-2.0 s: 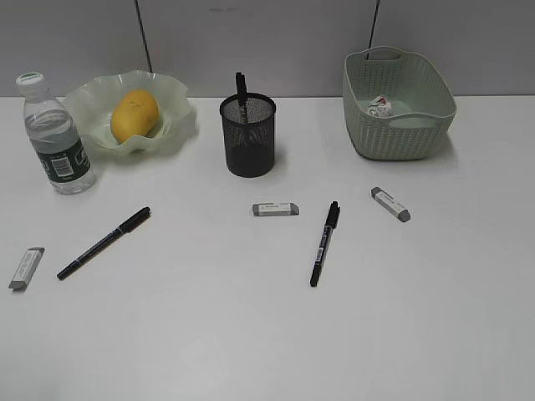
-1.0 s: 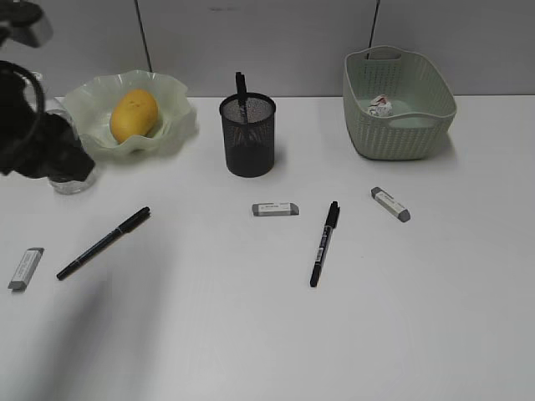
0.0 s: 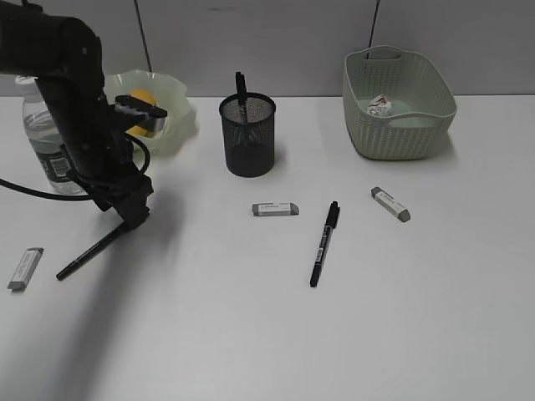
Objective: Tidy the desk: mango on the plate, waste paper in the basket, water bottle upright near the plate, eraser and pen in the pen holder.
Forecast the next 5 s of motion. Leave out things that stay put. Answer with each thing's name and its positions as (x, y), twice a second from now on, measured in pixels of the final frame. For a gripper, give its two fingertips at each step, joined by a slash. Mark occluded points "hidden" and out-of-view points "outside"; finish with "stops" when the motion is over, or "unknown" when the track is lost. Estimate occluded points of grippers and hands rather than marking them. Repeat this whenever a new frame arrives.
black marker pen: (104, 243) (104, 243) (119, 210) (147, 151) (175, 93) (215, 86) (257, 96) (253, 111) (252, 120) stops
robot's left gripper: (110, 206)/(136, 221) (115, 213)/(138, 227) (118, 218)/(133, 228) (124, 220)/(131, 225) (177, 83)/(185, 85) outside (266, 52)/(274, 53) (260, 64)/(276, 69) (251, 29)/(274, 35) (168, 77)/(200, 93) (60, 97)/(98, 108)

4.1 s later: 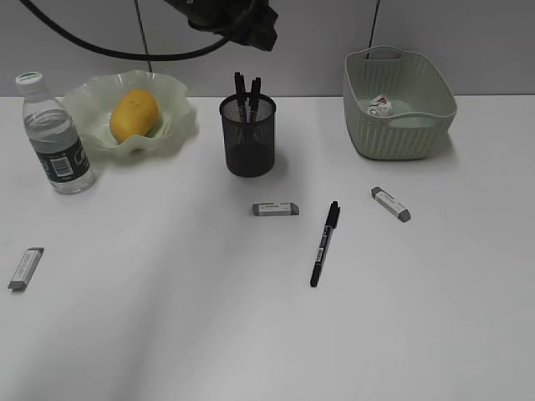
robot's left gripper: (242, 35)/(269, 43) (155, 73)/(188, 87) (16, 113)/(56, 121) outside outside stops
robot's right gripper: outside outside outside outside outside outside (514, 206)/outside (385, 170)/(425, 174) (318, 179)/(348, 184) (317, 218)/(349, 222) (320, 224)/(343, 227)

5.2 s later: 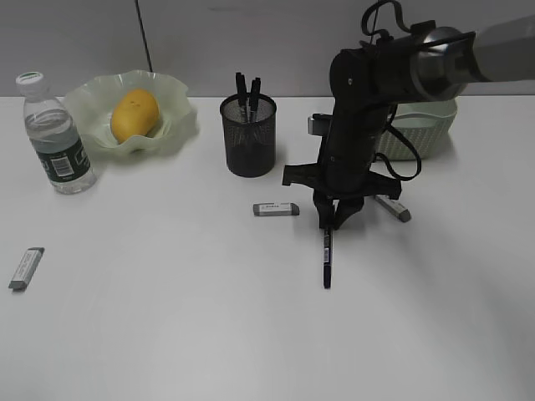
black marker pen: (328, 245) (318, 201) (271, 69) (254, 89) (246, 105) (247, 116) stops
robot's right gripper: (324, 222)/(335, 224) (311, 176)/(322, 176) (259, 23)/(270, 24) (237, 35)/(247, 35) (233, 65)/(257, 63) (254, 66)/(285, 57) (311, 91)/(342, 76) (422, 120)/(461, 106) outside outside outside

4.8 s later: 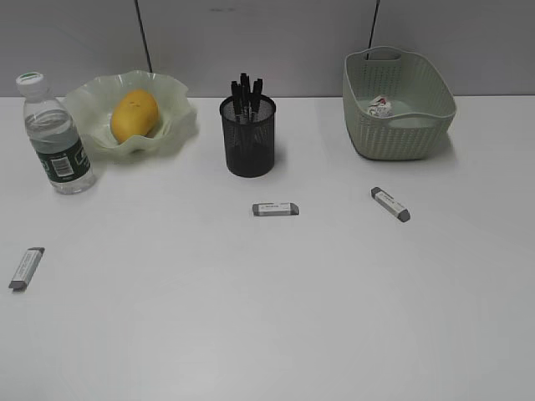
grey and white eraser: (26, 268) (26, 268) (26, 268) (26, 268) (26, 268) (25, 268) (27, 263) (63, 218) (164, 83) (227, 47) (241, 102)
robot's left gripper: outside outside outside outside/(22, 246) (6, 251)/(39, 254) (18, 259)/(41, 262) (25, 260)/(37, 261) (58, 219)/(70, 218) (168, 50)/(179, 48) (226, 30)/(236, 28) (233, 81)/(244, 81)

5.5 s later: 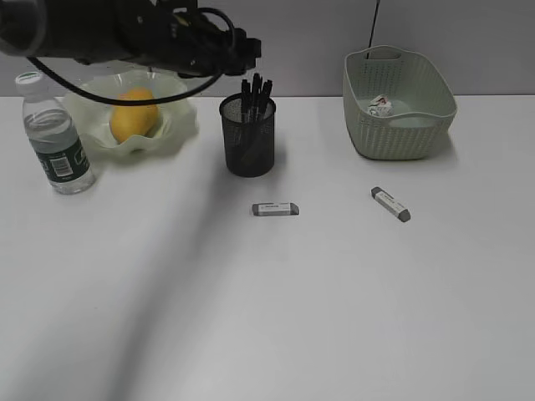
robot's left gripper: (223, 61)/(253, 59) (173, 108)/(205, 117) (52, 104)/(90, 111) outside outside stops
robot's right gripper: outside outside outside outside outside outside outside outside (453, 186)/(499, 164) (392, 175)/(425, 154) (372, 194)/(397, 178)

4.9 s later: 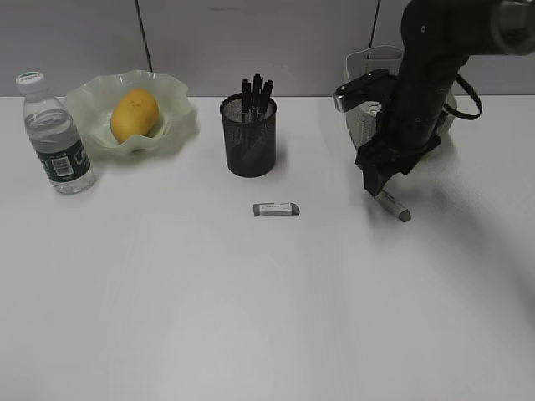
grey and white eraser: (390, 204) (390, 204) (388, 204) (314, 130) (240, 57) (248, 116) (253, 149) stops
robot's right gripper: (372, 189)/(400, 171) (373, 210)/(392, 197) (376, 200)/(384, 194) (295, 77)/(304, 72) (232, 46)/(242, 41) (227, 76)/(249, 65) (251, 83)/(275, 67) (354, 53)/(386, 39) (511, 163)/outside outside outside

